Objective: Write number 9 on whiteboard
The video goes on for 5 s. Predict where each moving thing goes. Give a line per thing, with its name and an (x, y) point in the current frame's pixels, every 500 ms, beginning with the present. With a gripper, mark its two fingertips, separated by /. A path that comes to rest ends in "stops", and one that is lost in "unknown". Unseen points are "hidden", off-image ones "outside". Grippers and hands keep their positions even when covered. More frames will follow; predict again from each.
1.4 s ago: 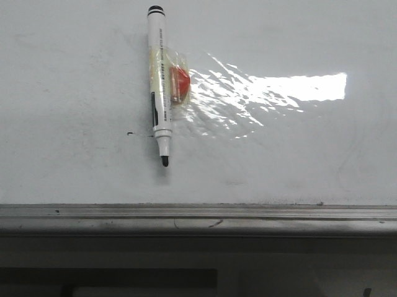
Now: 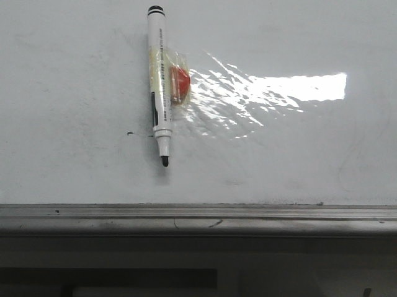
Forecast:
left gripper: outside outside outside outside outside outside outside outside (134, 93)/(88, 115) (164, 92)/(115, 113) (172, 116)/(140, 129)

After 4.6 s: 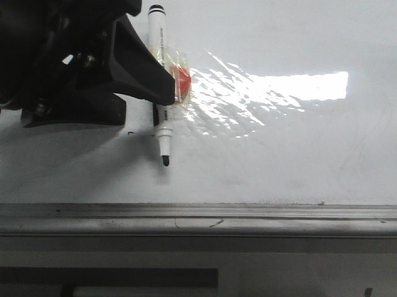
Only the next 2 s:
white marker with taped red magnet: (160, 86) (157, 87) (182, 91) (176, 81) (178, 72)
left gripper: (171, 92)/(122, 113) (173, 123)/(144, 133) (164, 168)/(151, 142) (130, 179)/(124, 133) (133, 170)/(128, 124)
right gripper: outside outside outside (324, 37)/(346, 19) (146, 79)/(181, 56)

